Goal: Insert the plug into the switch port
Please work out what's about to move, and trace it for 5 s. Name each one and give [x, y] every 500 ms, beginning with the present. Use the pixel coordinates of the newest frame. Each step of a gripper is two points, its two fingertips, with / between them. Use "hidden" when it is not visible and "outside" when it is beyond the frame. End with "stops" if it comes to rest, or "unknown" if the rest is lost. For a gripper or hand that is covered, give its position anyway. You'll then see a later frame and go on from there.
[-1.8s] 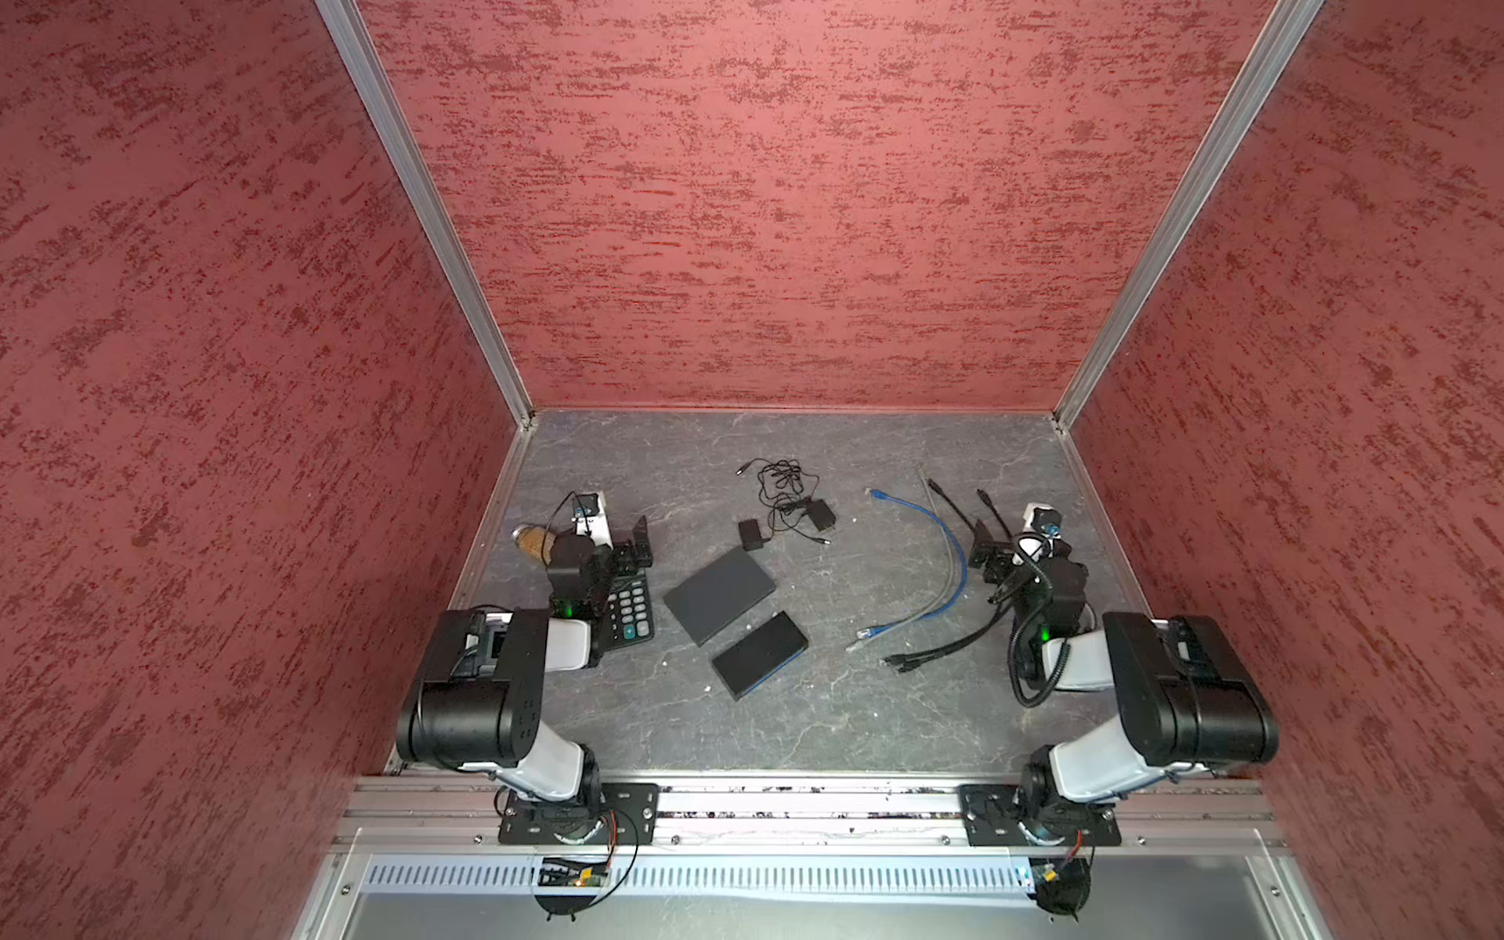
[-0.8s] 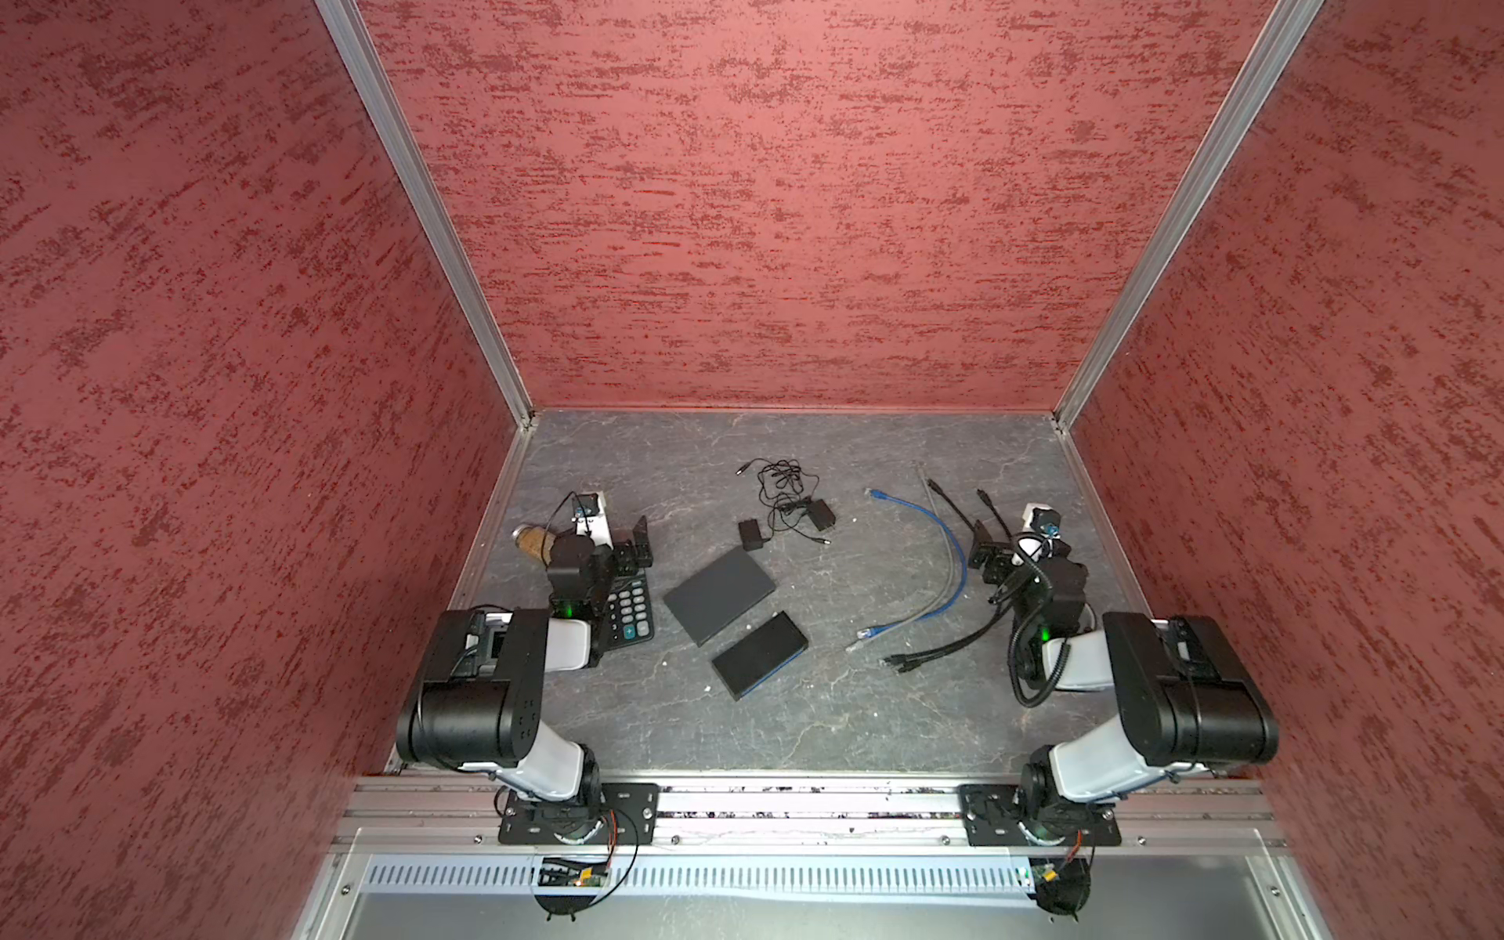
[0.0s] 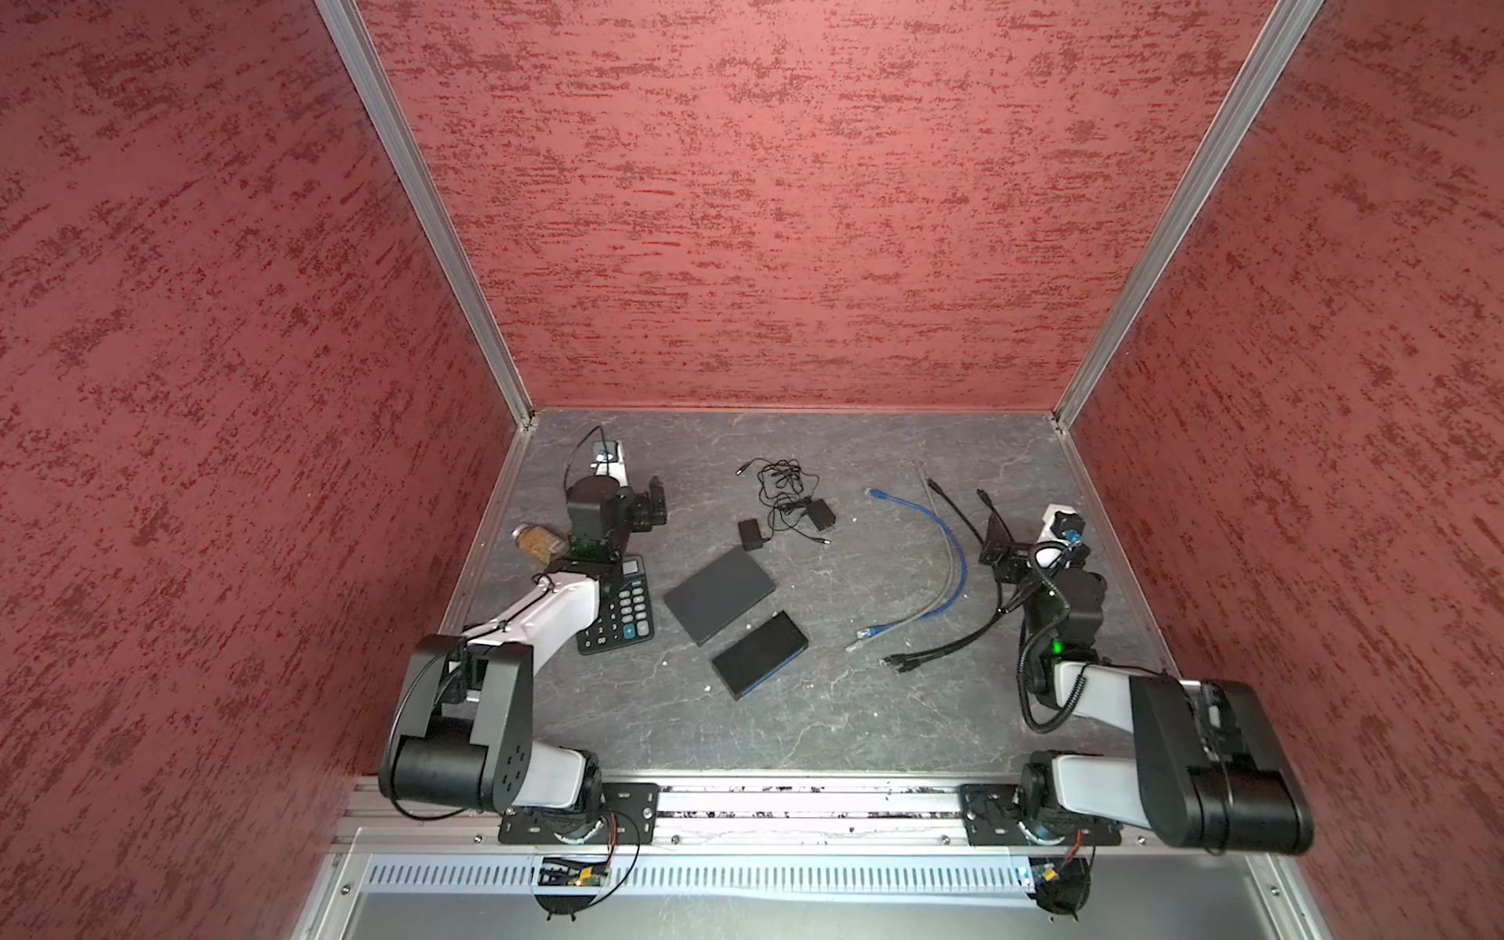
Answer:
black network switch: [759, 653] [759, 653] [759, 653] [759, 653] [759, 653] [759, 653] [759, 655] [762, 661] [758, 655] [721, 610] [702, 591]
robot's left gripper: [597, 482]/[654, 480] [677, 507]/[732, 515] [731, 567]/[783, 589] [738, 610]/[788, 636] [745, 624]/[793, 654] [748, 631]/[794, 666] [746, 633]/[787, 668] [756, 645]/[783, 670] [753, 642]/[784, 665] [707, 590]/[743, 598] [687, 578]/[724, 580]
robot's right gripper: [996, 516]/[1056, 525] [986, 493]/[1040, 509] [922, 534]/[973, 544] [867, 524]/[916, 518] [825, 530]/[861, 515] [820, 539]/[854, 523] [819, 541]/[853, 525] [817, 537]/[851, 520] [813, 531]/[849, 513] [809, 518]/[842, 500] [809, 529]/[832, 513]

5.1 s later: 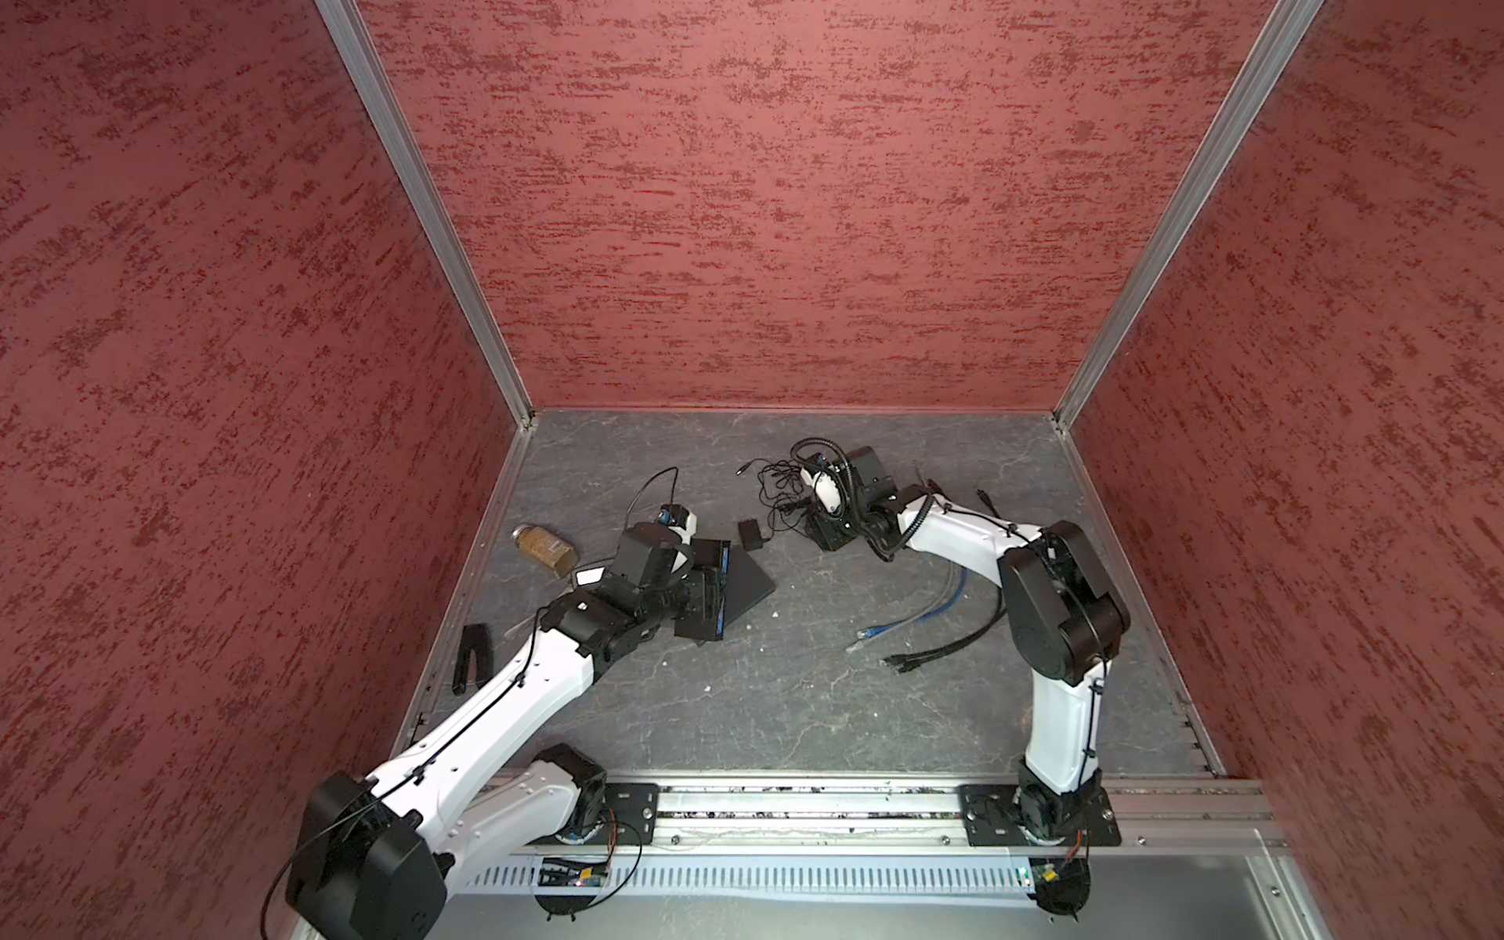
black network switch: [700, 590] [700, 597] [702, 599] [705, 599] [705, 601] [707, 602] [707, 602] [710, 604] [714, 611] stops
robot's left gripper: [687, 578]/[724, 581] [687, 585]/[723, 588] [689, 588]/[725, 591] [693, 585]/[729, 589] [693, 590]/[729, 593] [694, 590]/[729, 594] [694, 590]/[729, 594] [697, 592]/[732, 596] [703, 599]/[738, 604] stops
robot's right gripper: [809, 530]/[832, 515] [810, 541]/[833, 526] [811, 541]/[831, 527] [802, 540]/[820, 526] [803, 538]/[816, 526] [811, 542]/[822, 531] [814, 548]/[822, 540] [809, 546]/[812, 544] [795, 559]/[797, 557] [808, 539]/[810, 538] [836, 567]/[839, 567]

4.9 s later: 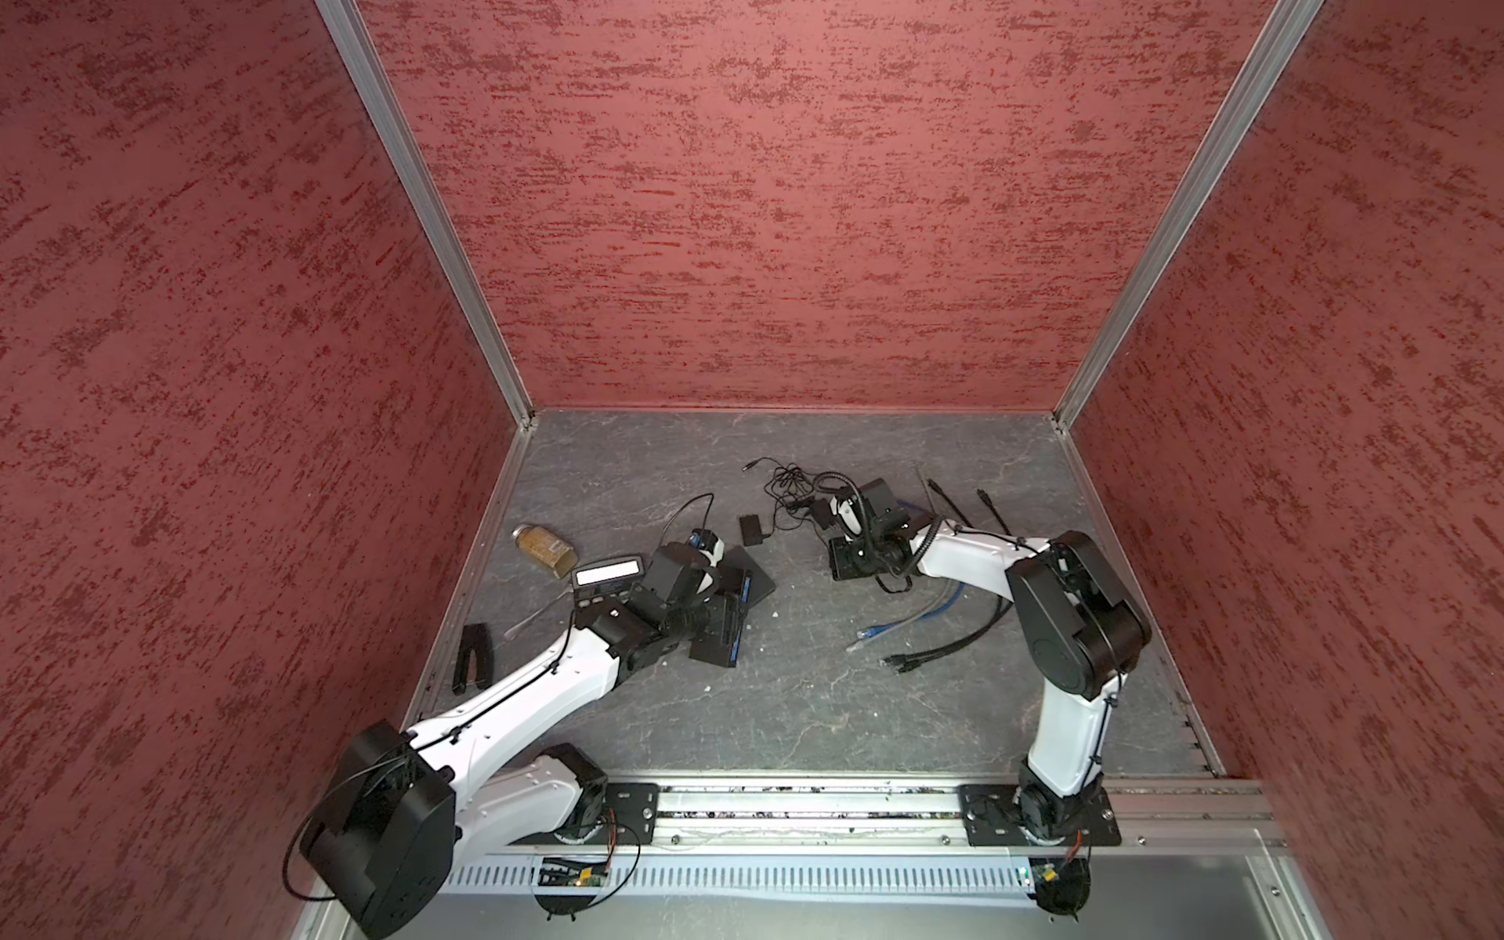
black network switch: [719, 616] [721, 614] [721, 613] [721, 613] [721, 613] [721, 613] [721, 613] [727, 613] [757, 611] [777, 614] [797, 618]
robot's left gripper: [708, 603]/[743, 610] [710, 600]/[745, 607] [710, 600]/[745, 607] [710, 599]/[746, 606] [710, 600]/[746, 607] [710, 600]/[746, 607] [711, 599]/[746, 607] [712, 599]/[747, 606] [747, 591]/[780, 607] [779, 594]/[808, 618] [790, 591]/[818, 619]
robot's right gripper: [834, 563]/[836, 563] [841, 570]/[855, 568] [838, 549]/[857, 541] [829, 544]/[845, 527] [839, 557]/[850, 540] [841, 553]/[847, 542] [846, 556]/[848, 554] [828, 565]/[830, 564] [812, 523]/[814, 523] [819, 508]/[822, 507] [830, 523]/[832, 522]

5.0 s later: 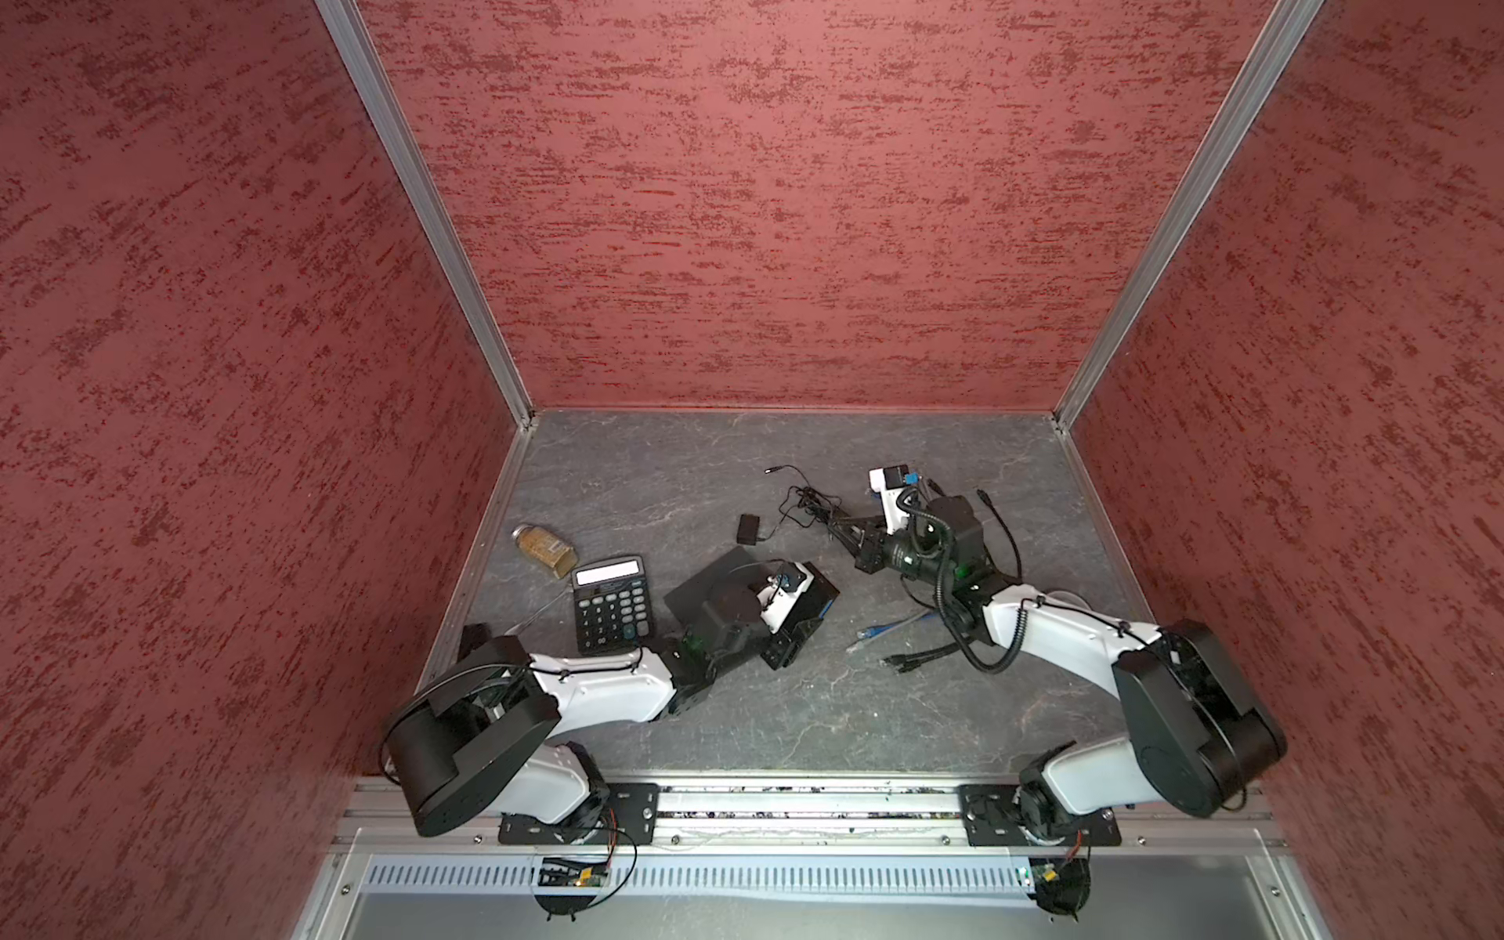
robot's right gripper: [830, 523]/[832, 522] [831, 535]/[833, 534] [838, 546]/[840, 545] [837, 544]/[838, 542] [828, 553]/[829, 552] stops

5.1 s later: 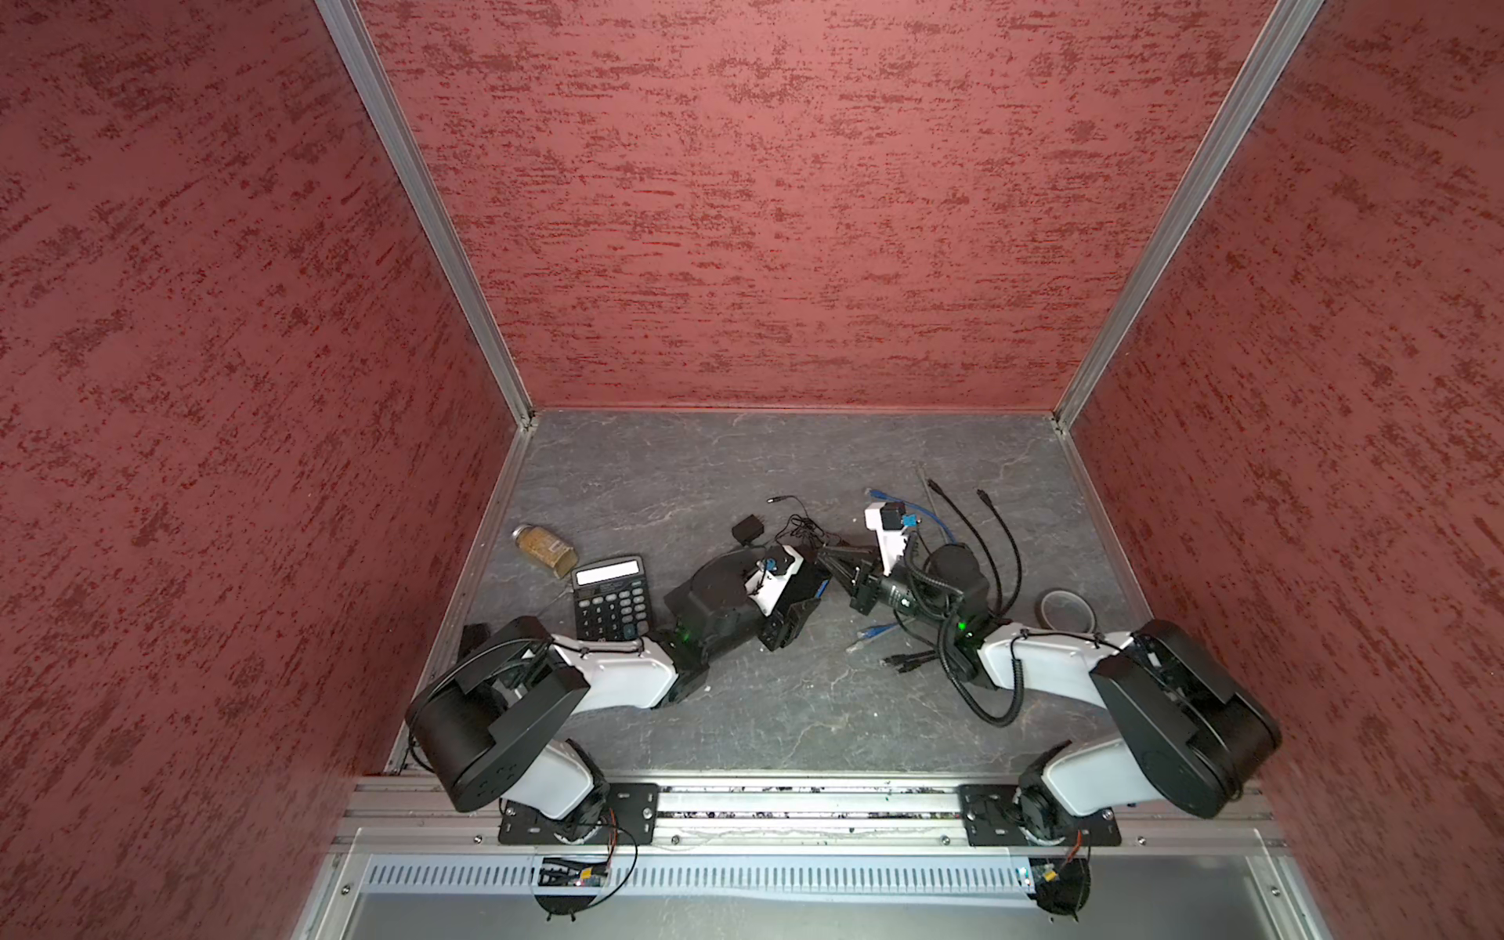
black network switch: [792, 599] [790, 595] [792, 587] [792, 578] [790, 575] [787, 571] [786, 568] [781, 573] [781, 581] [787, 580] [792, 575]
robot's left gripper: [788, 570]/[816, 596] [786, 565]/[813, 592] [787, 556]/[815, 583] [790, 545]/[817, 572] [788, 540]/[814, 568] [785, 537]/[812, 565] [781, 532]/[808, 559] [779, 540]/[806, 567] [776, 548]/[803, 576] [785, 546]/[812, 576] [790, 539]/[817, 568]
robot's right gripper: [817, 556]/[819, 555] [814, 553]/[816, 551] [814, 545]/[816, 543] [816, 537]/[818, 535] [817, 534]/[819, 532] [813, 533]/[815, 532] [807, 529]/[810, 528] [808, 532]/[810, 530] [804, 537]/[809, 535] [805, 531]/[822, 527] [812, 528]/[830, 524]

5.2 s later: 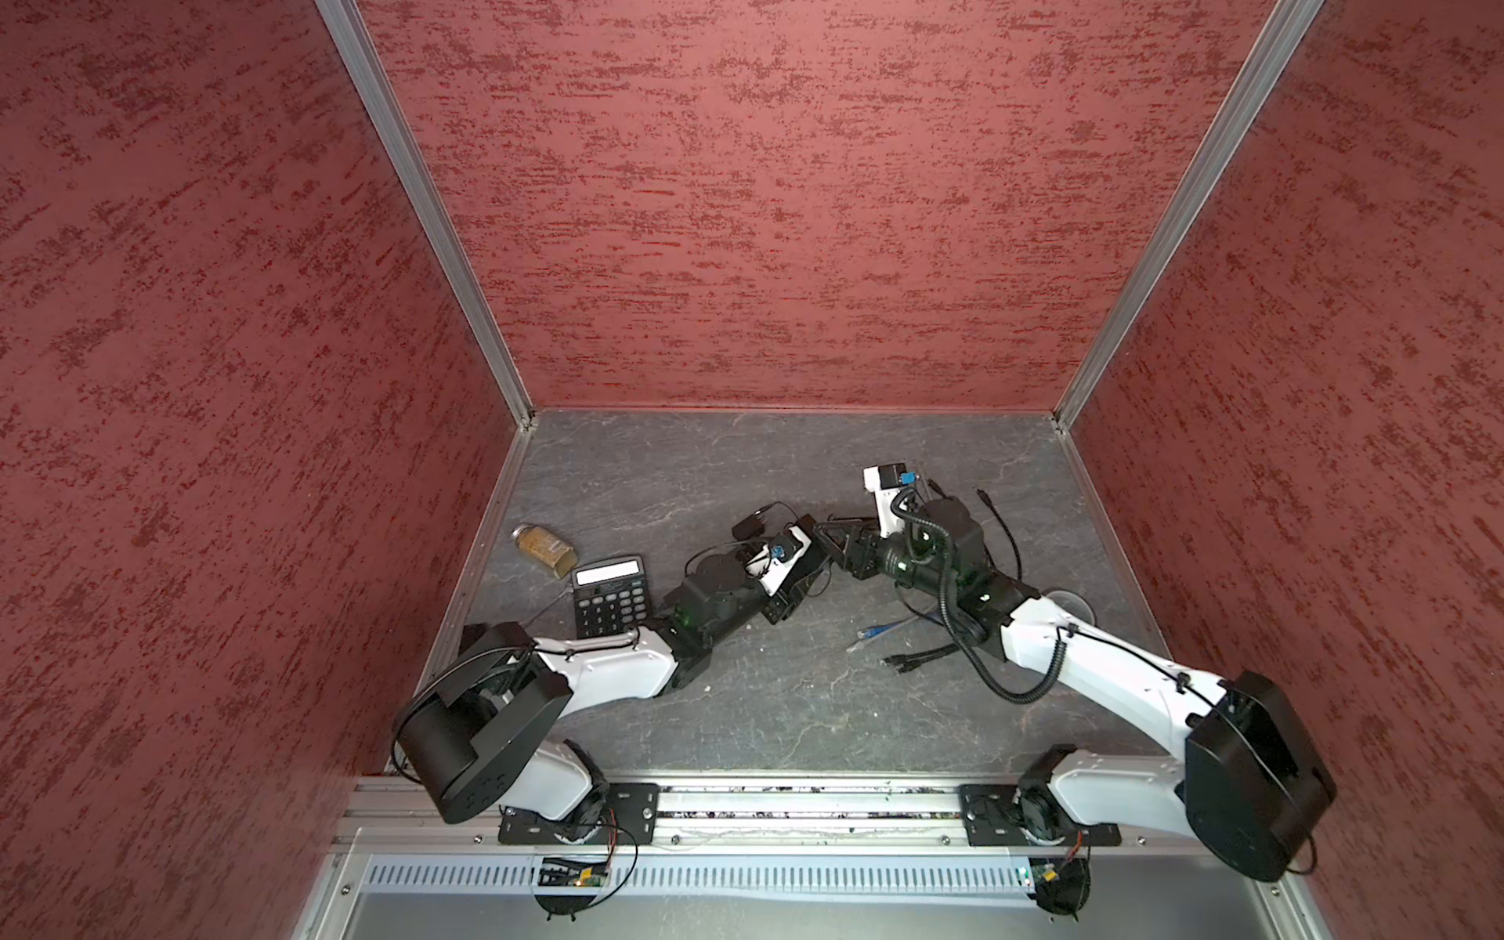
black network switch: [794, 573] [794, 573] [794, 573] [796, 566] [799, 560] [797, 573] [793, 586] [777, 600] [771, 620] [771, 642] [771, 656]
robot's left gripper: [790, 538]/[818, 568] [790, 539]/[818, 569] [793, 539]/[820, 568] [791, 535]/[819, 564] [796, 508]/[825, 536] [796, 514]/[824, 542] [787, 557]/[815, 586] [767, 571]/[798, 595] [761, 614]/[791, 639] [766, 638]/[795, 661] [764, 635]/[797, 660]
robot's right gripper: [815, 527]/[832, 523] [821, 526]/[829, 525] [823, 526]/[825, 525] [818, 525]/[820, 524] [820, 503]/[823, 502] [818, 504]/[823, 503] [808, 536]/[829, 529] [821, 570]/[849, 554] [862, 537]/[899, 522] [862, 534]/[896, 509] [851, 529]/[882, 502]

